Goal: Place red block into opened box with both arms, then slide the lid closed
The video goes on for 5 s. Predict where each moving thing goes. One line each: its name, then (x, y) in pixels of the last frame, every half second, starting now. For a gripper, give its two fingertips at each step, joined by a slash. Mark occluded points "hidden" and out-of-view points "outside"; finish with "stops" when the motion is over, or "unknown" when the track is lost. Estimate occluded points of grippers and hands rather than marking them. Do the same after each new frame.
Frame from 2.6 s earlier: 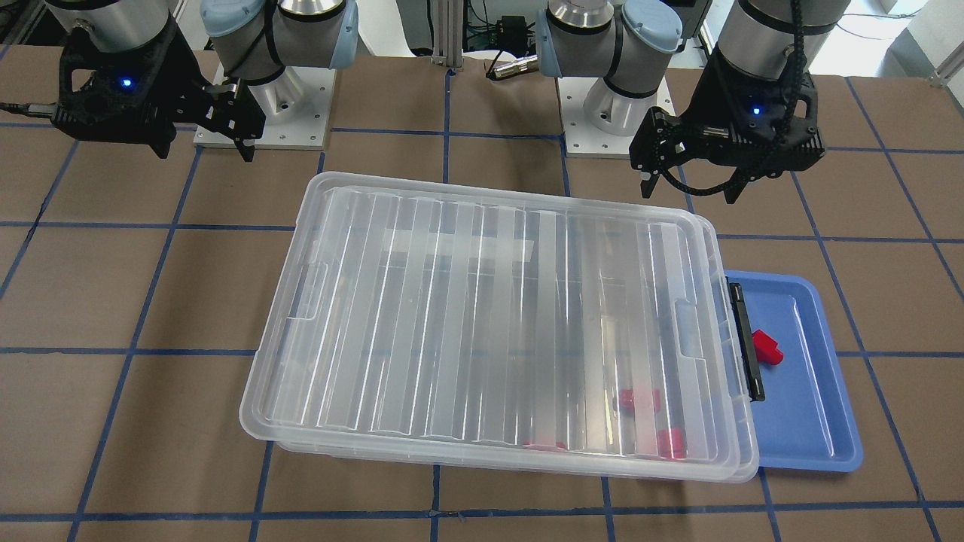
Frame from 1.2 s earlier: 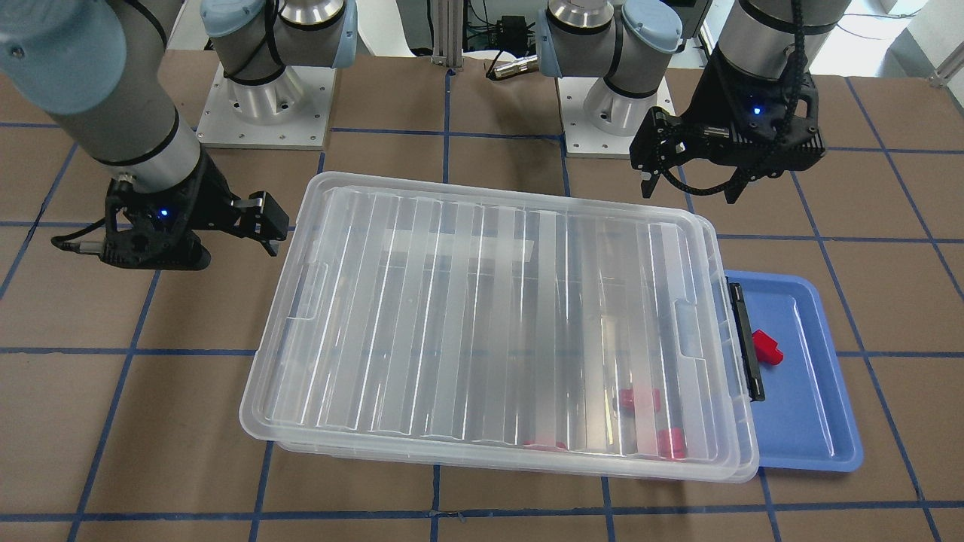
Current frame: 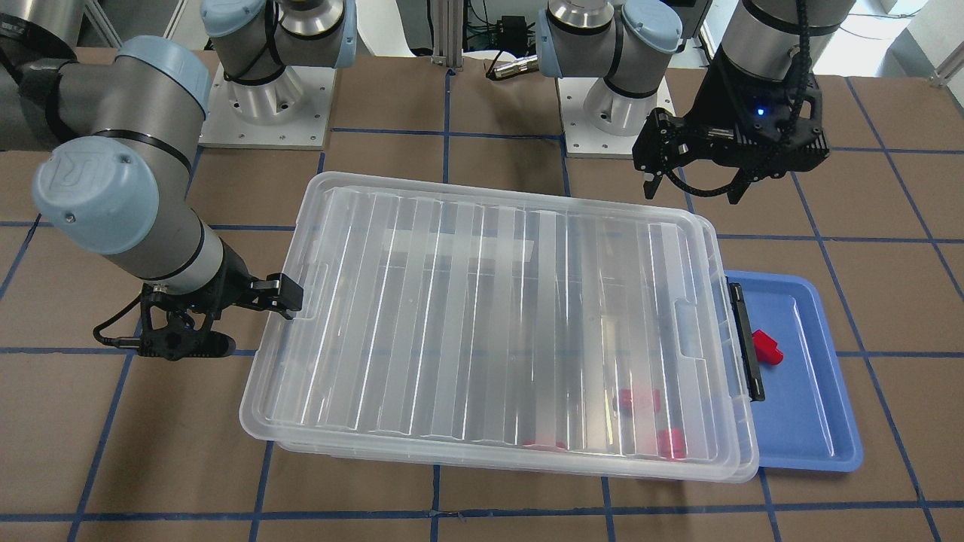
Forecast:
clear plastic lid: (502, 319) (483, 319) (465, 318) (446, 318) (423, 316) (407, 315) (392, 314) (378, 313) (365, 312) stops
robot's left gripper: (726, 199)/(650, 194) (726, 199)/(650, 194) (726, 199)/(650, 194) (726, 199)/(650, 194) (726, 199)/(650, 194) (726, 199)/(650, 194) (726, 199)/(650, 194) (726, 199)/(650, 195) (736, 199)/(659, 195) (804, 199)/(730, 202) (877, 251)/(817, 261)
robot's right gripper: (288, 312)/(222, 311) (279, 315)/(213, 313) (258, 318)/(190, 316) (233, 321)/(166, 319) (209, 321)/(140, 320) (192, 320)/(122, 320) (174, 319)/(103, 319) (154, 316)/(82, 318) (143, 314)/(70, 315) (141, 312)/(68, 313) (139, 303)/(63, 305)

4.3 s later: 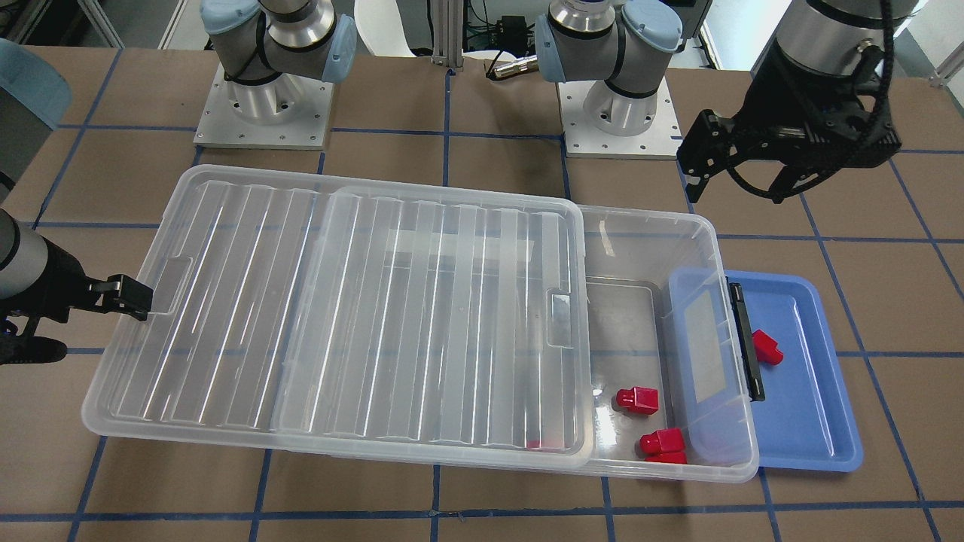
red block: (767, 348) (767, 348) (767, 348) (767, 348) (767, 348) (767, 348) (778, 334) (792, 317) (807, 299) (736, 298) (681, 306)
robot's left gripper: (767, 199)/(691, 198) (855, 217)/(786, 222) (874, 286)/(821, 299) (848, 322)/(804, 338) (805, 330)/(768, 349) (788, 340)/(755, 359) (769, 350)/(754, 359) (794, 349)/(781, 356) (830, 316)/(813, 321) (730, 294)/(708, 294) (673, 317)/(652, 318)
robot's right gripper: (141, 313)/(68, 314) (142, 311)/(68, 313) (130, 283)/(50, 285) (101, 244)/(16, 242) (72, 242)/outside (70, 245)/outside (76, 244)/outside (89, 245)/(14, 239) stops

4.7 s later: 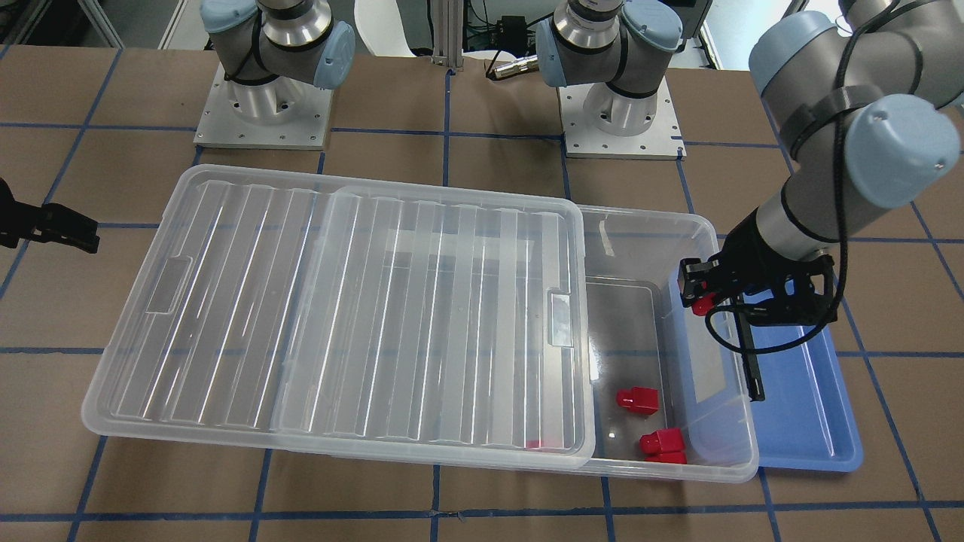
red block: (703, 300) (669, 310) (635, 320) (623, 324) (616, 325) stops
robot's left gripper: (707, 301)/(685, 301) (657, 322)/(636, 322) (635, 328)/(615, 328) (629, 329)/(610, 329) (627, 331)/(608, 332) (645, 331)/(604, 332) (678, 312)/(623, 313) (711, 258)/(641, 258) (714, 218)/(639, 217) (712, 217)/(637, 215) (723, 211)/(650, 210)
robot's right gripper: (92, 245)/(18, 239) (95, 246)/(22, 240) (97, 248)/(24, 242) (98, 248)/(25, 242) (98, 247)/(25, 242) (98, 249)/(25, 242) (107, 249)/(35, 243) (123, 261)/(54, 256) (130, 266)/(64, 260) (144, 264)/(81, 256) (155, 265)/(92, 257)

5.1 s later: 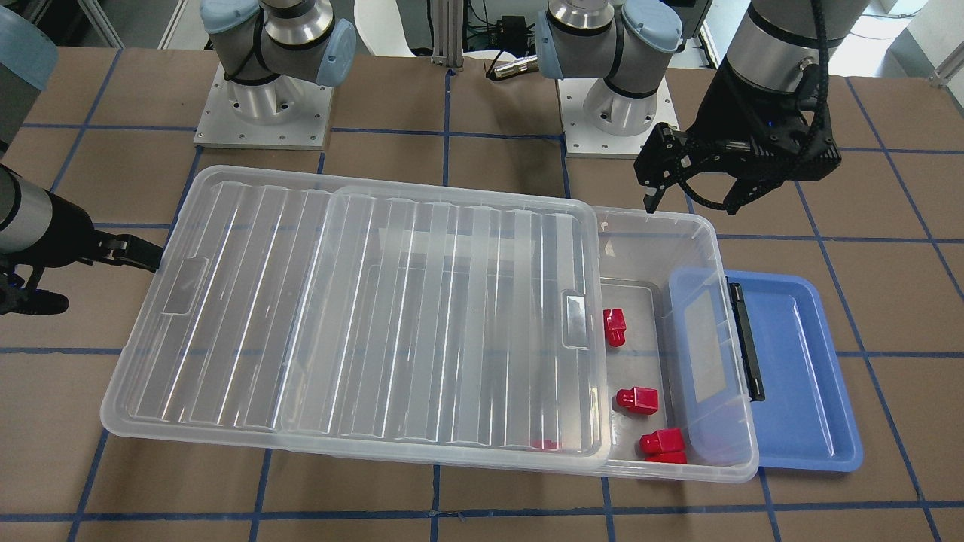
clear plastic lid: (375, 313) (408, 315) (440, 316) (457, 317) (475, 317) (489, 318) stops
robot's left gripper: (724, 210)/(650, 209) (740, 213)/(665, 214) (749, 219)/(672, 221) (749, 219)/(673, 221) (746, 217)/(670, 220) stops
robot's right gripper: (158, 265)/(95, 257) (183, 265)/(119, 260) (222, 267)/(158, 262) (254, 270)/(191, 263) (265, 268)/(202, 262) (270, 268)/(207, 263) (274, 268)/(211, 263) (253, 261)/(183, 256) (253, 230)/(177, 226) (257, 203)/(181, 198) (255, 196)/(178, 192)

